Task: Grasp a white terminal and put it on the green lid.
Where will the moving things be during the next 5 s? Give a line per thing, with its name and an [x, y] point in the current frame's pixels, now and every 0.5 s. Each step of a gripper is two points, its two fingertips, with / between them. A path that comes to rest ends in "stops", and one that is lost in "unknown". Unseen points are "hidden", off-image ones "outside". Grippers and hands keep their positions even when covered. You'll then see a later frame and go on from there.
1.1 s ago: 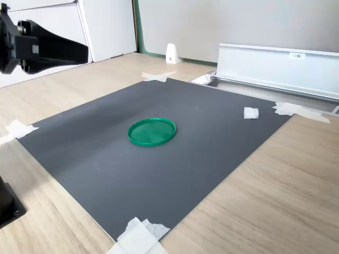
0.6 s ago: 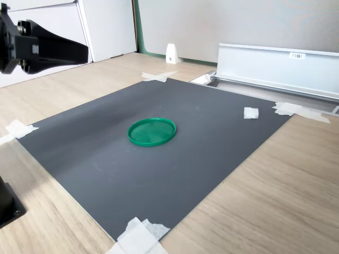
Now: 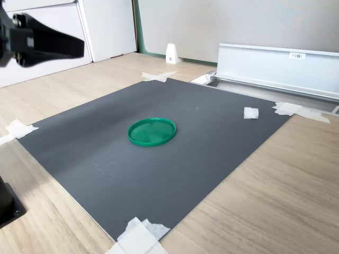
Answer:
white terminal block: [251, 113] [251, 113] [251, 113] [251, 113] [251, 113] [251, 113] [251, 113] [251, 113] [251, 113] [251, 113] [233, 85]
gripper: [81, 48]/[81, 48] [93, 24]/[93, 24] [147, 14]/[147, 14] [203, 35]/[209, 34] [220, 30]/[275, 22] [228, 68]/[277, 66] [234, 87]/[278, 87] [229, 95]/[271, 93] [230, 111]/[271, 110] [238, 113]/[263, 113] [231, 71]/[248, 70]

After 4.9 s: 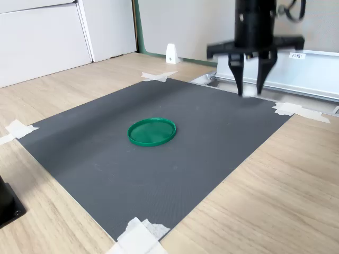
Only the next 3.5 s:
white terminal block: [249, 91] [168, 60] [148, 107] [149, 119] [154, 130] stops
gripper: [240, 89]/[256, 88] [161, 62]/[178, 60] [141, 108]/[157, 106] [143, 120]/[159, 118] [138, 126]/[166, 123] [138, 51]/[163, 43] outside [85, 33]/[85, 33]

